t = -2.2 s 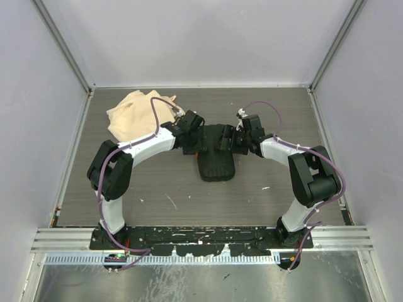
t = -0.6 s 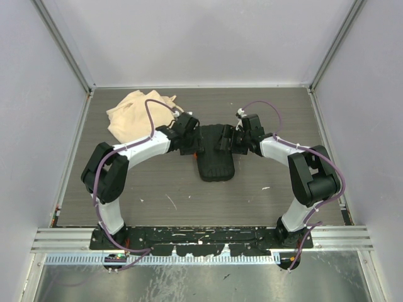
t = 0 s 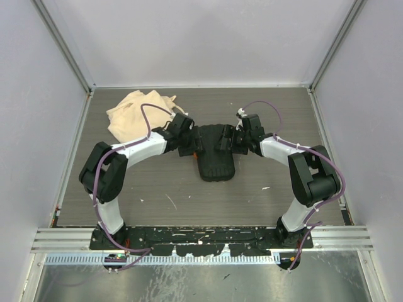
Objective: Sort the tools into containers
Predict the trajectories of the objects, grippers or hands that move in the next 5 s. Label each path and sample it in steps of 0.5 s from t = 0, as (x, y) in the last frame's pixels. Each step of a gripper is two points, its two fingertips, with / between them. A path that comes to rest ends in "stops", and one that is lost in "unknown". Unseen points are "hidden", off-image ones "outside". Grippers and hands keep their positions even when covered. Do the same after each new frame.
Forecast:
black tool case with orange latch: (216, 152) (216, 152) (216, 152) (216, 152) (216, 152) (214, 153) (212, 155) (211, 155) (210, 156) (208, 157) (207, 157)
robot's left gripper: (194, 154)/(206, 151) (198, 154)/(211, 149) (198, 155)/(213, 149) (198, 156)/(213, 150) (198, 154)/(210, 149) (196, 155)/(209, 150) (193, 155)/(207, 151) (192, 156)/(205, 152) (186, 159)/(201, 155) (181, 161)/(195, 155) (181, 163)/(194, 155)
robot's right gripper: (215, 149)/(230, 152) (216, 149)/(230, 152) (215, 149)/(230, 152) (215, 149)/(230, 152) (215, 149)/(230, 152) (214, 149)/(229, 152) (212, 151)/(226, 154) (212, 151)/(227, 154) (219, 151)/(235, 153) (222, 148)/(239, 149) (223, 149)/(240, 150)

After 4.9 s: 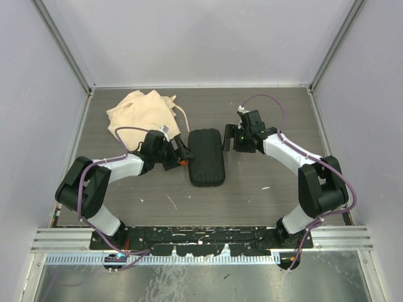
robot's left gripper: (181, 164)/(194, 156) (181, 159)/(194, 150) (176, 160)/(186, 153) (177, 162)/(185, 158) (180, 161)/(183, 160) (182, 161)/(182, 161) (181, 154)/(182, 154) (178, 153)/(180, 152) (146, 161)/(151, 156) (138, 173)/(142, 167) (137, 177)/(141, 172)
robot's right gripper: (223, 149)/(240, 150) (222, 149)/(239, 150) (221, 149)/(238, 150) (221, 149)/(237, 151) (221, 149)/(237, 150) (221, 142)/(238, 143) (219, 135)/(235, 135) (212, 135)/(228, 133) (183, 153)/(190, 137) (175, 167)/(176, 151) (180, 166)/(179, 150)

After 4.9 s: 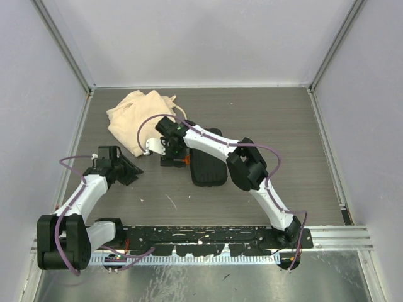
robot's left gripper: (137, 177)/(141, 171) (137, 178)/(141, 173) (138, 177)/(144, 171) (145, 174)/(151, 166) (164, 168)/(170, 160) (177, 161)/(182, 155) (182, 163)/(186, 157) (185, 163)/(190, 157) stops
robot's right gripper: (179, 166)/(179, 150) (186, 167)/(184, 153) (185, 165)/(183, 157) (180, 162)/(180, 154) (180, 160)/(181, 152) (183, 160)/(184, 152) (185, 159)/(187, 150) (186, 158)/(190, 144) (210, 142)/(224, 135) (201, 142)/(217, 139) (198, 153)/(213, 149)

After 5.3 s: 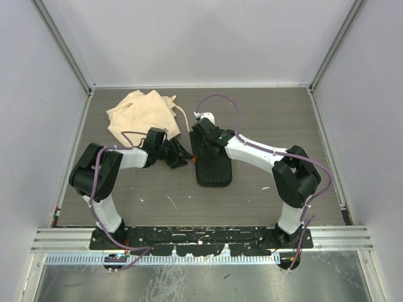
robot's left gripper: (187, 163)/(193, 158) (184, 164)/(191, 158) (179, 165)/(187, 159) (183, 160)/(194, 153) (189, 154)/(204, 148) (191, 159)/(205, 154) (194, 159)/(206, 155) (198, 160)/(209, 155) (198, 160)/(209, 155) (197, 161)/(209, 155) (167, 142)/(187, 137)
robot's right gripper: (197, 152)/(212, 149) (198, 152)/(210, 150) (198, 153)/(210, 150) (214, 144)/(227, 144) (225, 150)/(239, 152) (223, 150)/(236, 152) (222, 153)/(235, 155) (222, 153)/(234, 156) (221, 153)/(234, 156) (222, 151)/(234, 154) (230, 129)/(249, 134)

